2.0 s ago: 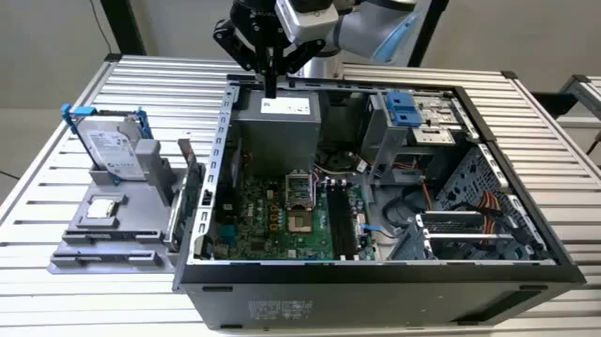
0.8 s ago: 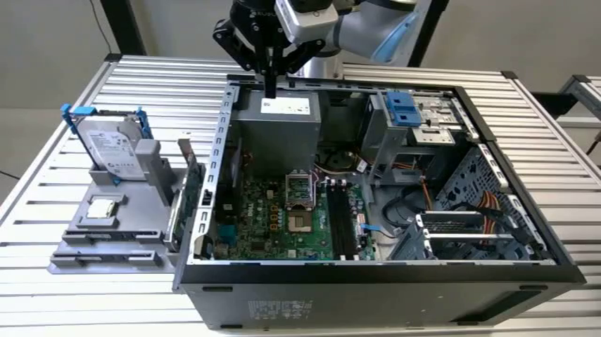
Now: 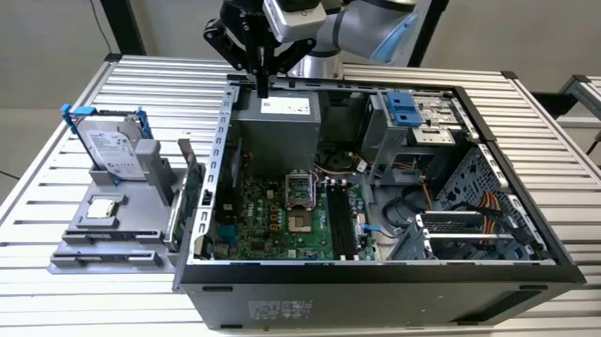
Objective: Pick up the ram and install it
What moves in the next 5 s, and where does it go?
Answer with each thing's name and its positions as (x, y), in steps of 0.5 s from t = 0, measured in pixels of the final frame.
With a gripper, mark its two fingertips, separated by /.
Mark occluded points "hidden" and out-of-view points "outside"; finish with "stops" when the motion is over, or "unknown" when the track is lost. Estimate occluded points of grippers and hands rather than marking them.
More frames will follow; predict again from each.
gripper: (263, 94)/(263, 94) (254, 93)/(254, 93) (244, 93)/(244, 93) (234, 93)/(234, 93) (226, 92)/(226, 92) (218, 92)/(218, 92) (214, 92)/(214, 92) (208, 92)/(208, 92) (200, 92)/(200, 92) (192, 92)/(192, 92) (184, 91)/(184, 91)

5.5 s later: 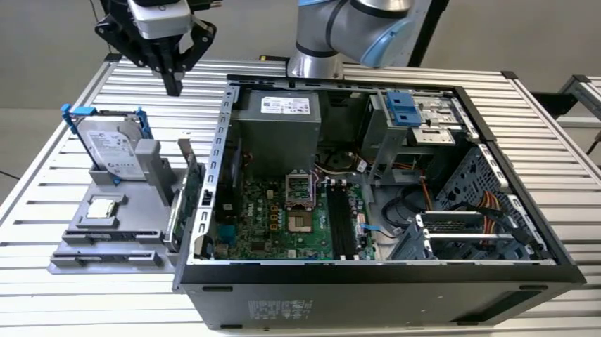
gripper: (177, 91)/(177, 91) (170, 91)/(170, 91) (162, 91)/(162, 91) (154, 90)/(154, 90) (146, 90)/(146, 90) (139, 90)/(139, 90) (130, 90)/(130, 90) (119, 89)/(119, 89) (111, 89)/(111, 89) (109, 89)/(109, 89) (105, 91)/(105, 91)

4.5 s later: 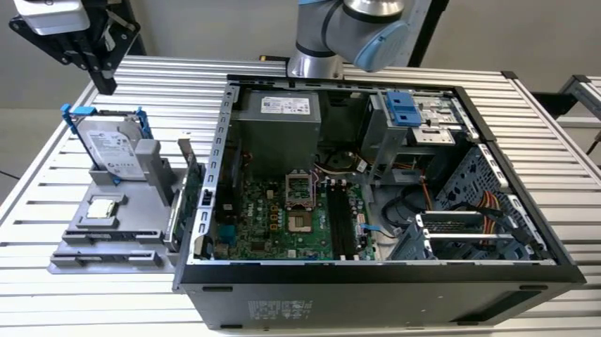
gripper: (109, 89)/(109, 89) (105, 91)/(105, 91) (101, 94)/(101, 94) (98, 96)/(98, 96) (94, 98)/(94, 98) (93, 100)/(93, 100) (91, 101)/(91, 101) (88, 104)/(88, 104) (86, 107)/(86, 107) (84, 110)/(84, 110) (83, 111)/(83, 111)

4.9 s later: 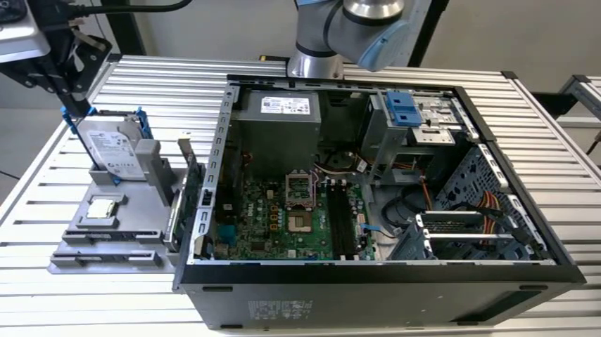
gripper: (83, 111)/(83, 111) (82, 112)/(82, 112) (82, 112)/(82, 112) (82, 112)/(82, 112) (82, 112)/(82, 112) (81, 113)/(81, 113) (79, 116)/(79, 116) (76, 120)/(76, 120) (73, 126)/(73, 126) (69, 131)/(69, 131) (65, 137)/(65, 137)

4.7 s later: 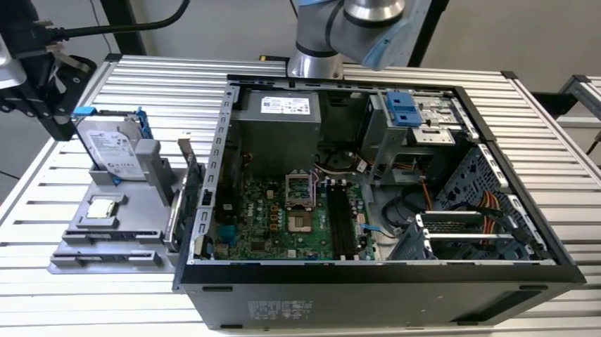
gripper: (68, 134)/(68, 134) (64, 138)/(64, 138) (62, 139)/(62, 139) (61, 140)/(61, 140) stops

